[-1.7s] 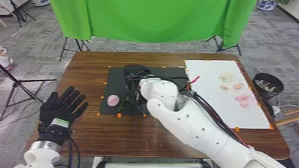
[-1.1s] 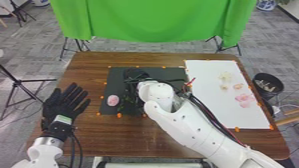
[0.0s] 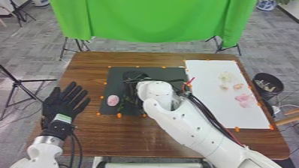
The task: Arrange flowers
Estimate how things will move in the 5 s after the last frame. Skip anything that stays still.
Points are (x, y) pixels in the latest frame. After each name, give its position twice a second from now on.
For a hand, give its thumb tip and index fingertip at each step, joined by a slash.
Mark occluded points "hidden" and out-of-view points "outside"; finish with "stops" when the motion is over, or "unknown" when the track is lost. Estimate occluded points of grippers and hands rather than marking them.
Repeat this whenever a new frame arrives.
large pink lily flower: (245, 100) (245, 100) hidden (245, 100) (241, 99) (233, 89) (159, 81) (128, 88) (129, 95) (131, 97) (131, 97)
left hand: (57, 88)/(74, 83) (56, 89)/(73, 84) (40, 85)/(58, 77) (41, 84)/(59, 77) (45, 88)/(62, 81) (46, 91)/(63, 84) (47, 94)/(64, 87) (49, 92)/(66, 86) (49, 91)/(66, 85) stops
right hand: (131, 93)/(127, 91) (134, 89)/(124, 86) (197, 83)/(185, 81) (249, 99)/(239, 98) (248, 103)/(242, 104) (244, 97)/(237, 94) (170, 85)/(164, 83) (139, 90)/(134, 88) (138, 95)/(134, 93) (141, 97)/(136, 94) (169, 83)/(160, 81)

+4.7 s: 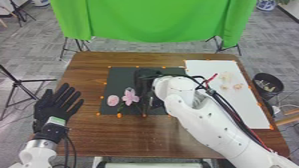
small cream flower: (224, 88) hidden (224, 88) hidden hidden hidden hidden hidden (148, 98) stops
left hand: (50, 90)/(66, 84) (49, 90)/(66, 83) (48, 91)/(65, 85) (49, 93)/(66, 86) (51, 94)/(68, 88) (51, 94)/(68, 88) (55, 93)/(71, 87) (57, 92)/(74, 87) (59, 92)/(75, 86) (58, 92)/(74, 87) (50, 92)/(67, 86)
right hand: (143, 97)/(137, 93) (192, 71)/(180, 70) (218, 83)/(211, 84) (226, 89)/(222, 90) (225, 92)/(222, 93) (209, 87)/(205, 87) (166, 90)/(161, 90) (152, 95)/(148, 94) (149, 99)/(144, 98) (151, 99)/(143, 98) (206, 84)/(195, 81)

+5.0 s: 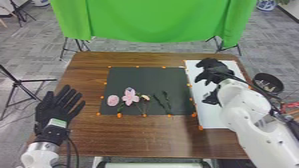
small peach flower: hidden hidden (232, 92) (209, 85) (185, 80) (162, 83) (160, 91) (161, 94) stops
left hand: (50, 92)/(67, 86) (45, 94)/(63, 87) (44, 97)/(62, 89) (44, 97)/(61, 90) (44, 97)/(62, 90) (46, 96)/(64, 89) (46, 95)/(63, 89) (45, 95)/(62, 89) (46, 92)/(64, 85) (47, 89)/(65, 82) (47, 89)/(65, 82)
right hand: (206, 84)/(195, 81) (240, 91)/(232, 93) (237, 95)/(233, 97) (215, 89)/(211, 89) (192, 84)/(187, 83) (169, 86)/(165, 85) (167, 95)/(163, 94) (170, 96)/(165, 93) (198, 78)/(189, 76) (220, 72)/(210, 72) (226, 83)/(217, 84)

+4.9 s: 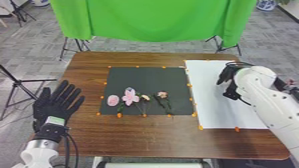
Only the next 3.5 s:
white ruffled flower: hidden (220, 84) (195, 85) (178, 95) (175, 99) stops
left hand: (47, 89)/(65, 82) (46, 89)/(65, 82) (45, 90)/(64, 82) (47, 89)/(65, 83) (47, 90)/(65, 83) (46, 91)/(64, 84) (15, 84)/(36, 75) (6, 84)/(28, 75)
right hand: (226, 82)/(218, 84) (224, 86)/(217, 85) (201, 89)/(196, 88) (184, 97)/(179, 97) (184, 100)/(173, 99) (188, 100)/(169, 99) (213, 46)/(212, 64) (210, 41)/(207, 49)

